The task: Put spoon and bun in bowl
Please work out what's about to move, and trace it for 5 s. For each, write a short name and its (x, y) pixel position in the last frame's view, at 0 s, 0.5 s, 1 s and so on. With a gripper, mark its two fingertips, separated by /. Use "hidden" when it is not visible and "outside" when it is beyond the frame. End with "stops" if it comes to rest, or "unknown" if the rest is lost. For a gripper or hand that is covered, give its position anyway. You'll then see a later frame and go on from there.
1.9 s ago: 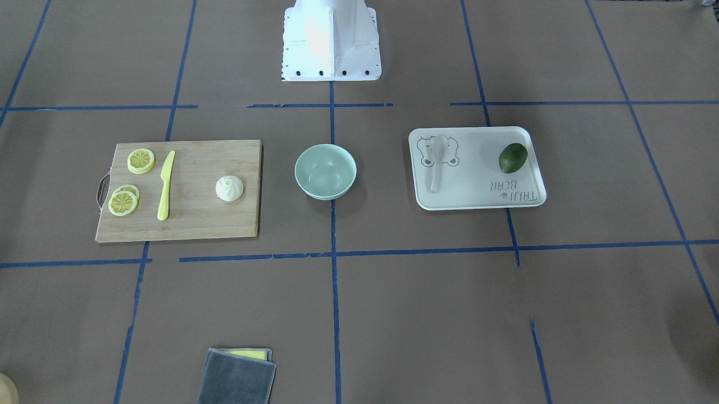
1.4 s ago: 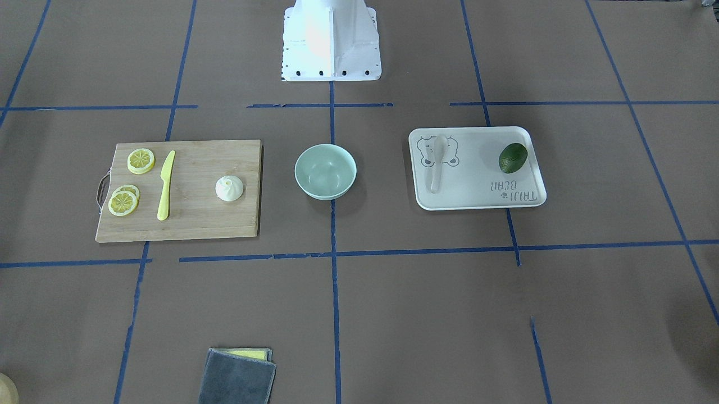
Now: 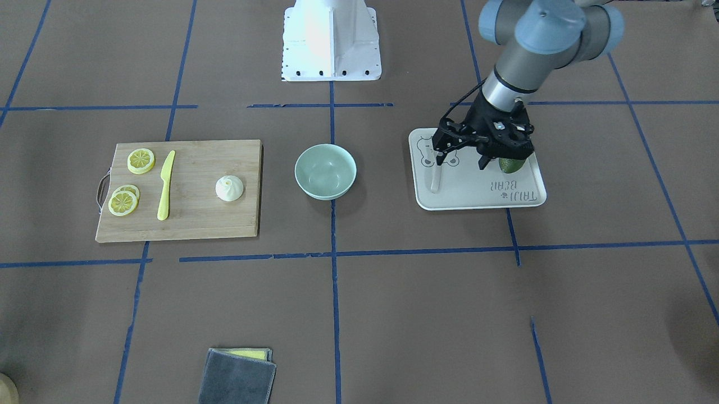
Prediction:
white spoon: (436, 162) (436, 162) (436, 162) (436, 162) (436, 162) (436, 162) (436, 162) (440, 162) (447, 160) (432, 163) (386, 175)
robot's left gripper: (481, 171)/(442, 166) (446, 172)/(412, 170) (448, 174)/(416, 173) (446, 174)/(415, 173) (447, 175)/(418, 175) (448, 176)/(423, 176) (444, 176)/(428, 176) (441, 176)/(432, 176) (445, 170)/(438, 170) (433, 170)/(426, 171) (381, 179)/(374, 181)
robot's right gripper: outside outside outside (19, 186)/outside (41, 185)/outside (43, 184)/outside (44, 182)/outside (44, 181)/outside (47, 180)/outside (113, 182)/(65, 185) (203, 181)/(160, 182)

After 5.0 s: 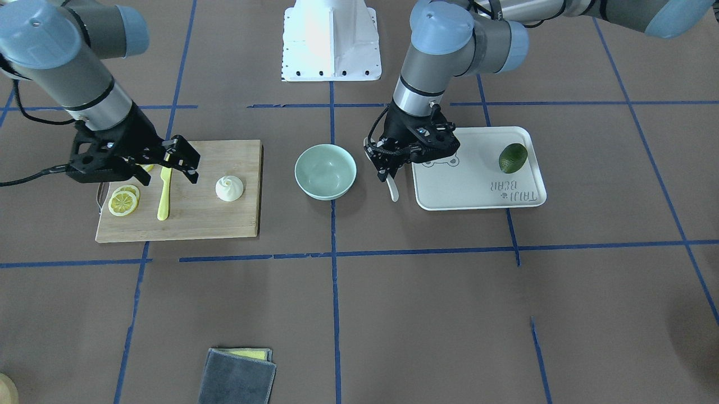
white spoon: (388, 175) (361, 170) (342, 176) (336, 181) stops
white round bun: (229, 189) (229, 189) (229, 189) (229, 189) (229, 189) (235, 186) (246, 180) (257, 175) (278, 172) (308, 170) (326, 168)
robot's left gripper: (384, 179)/(377, 181) (347, 175)/(341, 176) (339, 180)/(333, 182) (365, 187)/(335, 194) (385, 183)/(349, 191) (404, 186)/(369, 194) (451, 197)/(412, 204) (560, 216)/(517, 219) (688, 213)/(635, 209) outside/(696, 186) outside/(707, 179)
robot's right gripper: (199, 181)/(155, 183) (237, 180)/(195, 181) (243, 185)/(203, 186) (245, 190)/(204, 190) (243, 197)/(205, 196) (244, 195)/(210, 194) (235, 192)/(228, 192) (245, 181)/(239, 182) (284, 174)/(281, 175) (321, 172)/(317, 173) (334, 169)/(316, 170)

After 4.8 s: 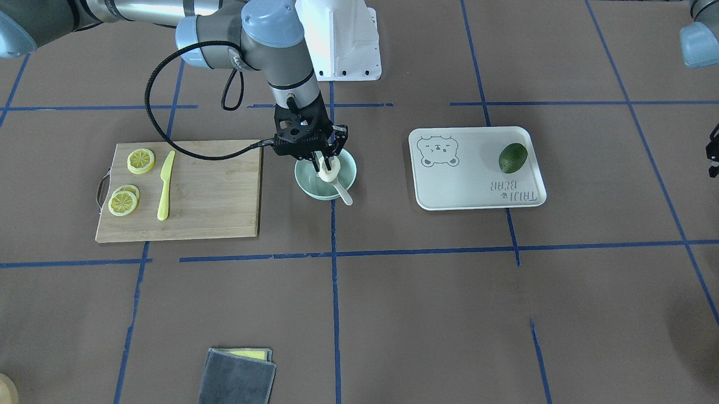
robot's left gripper: outside/(706, 180) outside/(710, 180) outside/(709, 180) outside outside stops
robot's right gripper: (326, 172)/(320, 172) (343, 164)/(307, 167) (293, 180)/(247, 182) (172, 202)/(119, 208) (59, 199)/(2, 209) outside outside outside outside stops

